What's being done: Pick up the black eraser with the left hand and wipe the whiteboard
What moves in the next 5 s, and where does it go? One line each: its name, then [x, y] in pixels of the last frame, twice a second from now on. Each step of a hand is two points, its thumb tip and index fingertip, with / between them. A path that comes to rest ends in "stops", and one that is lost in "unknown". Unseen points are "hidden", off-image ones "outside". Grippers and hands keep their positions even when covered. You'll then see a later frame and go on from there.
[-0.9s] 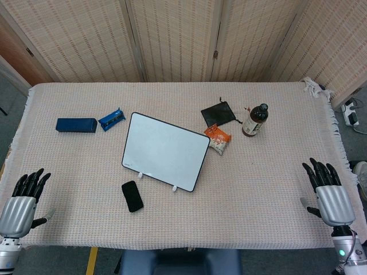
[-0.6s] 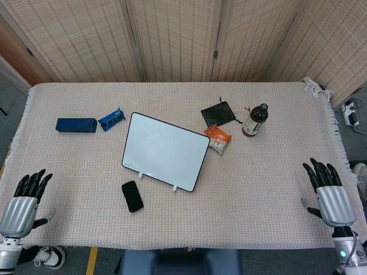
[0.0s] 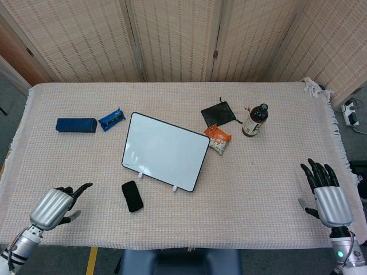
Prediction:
black eraser: [132, 197] [132, 197] [132, 197] [132, 197] [132, 197] [132, 197] [129, 200] [129, 197] [131, 173] [144, 161] [155, 158]
left robot hand: [80, 211]/[92, 184] [91, 205]/[107, 182] [103, 204]/[120, 187] [114, 203]/[130, 189] [121, 202]/[136, 190] [125, 201]/[141, 190] [123, 202]/[139, 193] [122, 199]/[138, 188] [125, 180]/[133, 164] [139, 172]/[144, 152] [148, 169]/[156, 149]
right robot hand: [299, 199]/[301, 164] [292, 207]/[291, 171] [292, 209]/[292, 172] [294, 208]/[293, 172] [295, 207]/[295, 171] [297, 206]/[297, 170] [297, 206]/[298, 170] [296, 206]/[296, 170] [293, 209]/[293, 173] [293, 211]/[292, 175] [296, 213]/[296, 176]

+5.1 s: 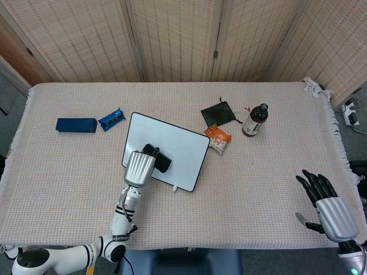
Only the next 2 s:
left robot hand: [150, 168]/[158, 148] [154, 168]/[164, 149] [157, 171]/[170, 140] [109, 192]/[113, 154] [61, 213]/[57, 168]
right robot hand: [296, 213]/[296, 176] [299, 213]/[299, 176] [299, 214]/[300, 176] [295, 214]/[295, 177] [291, 214]/[289, 178]

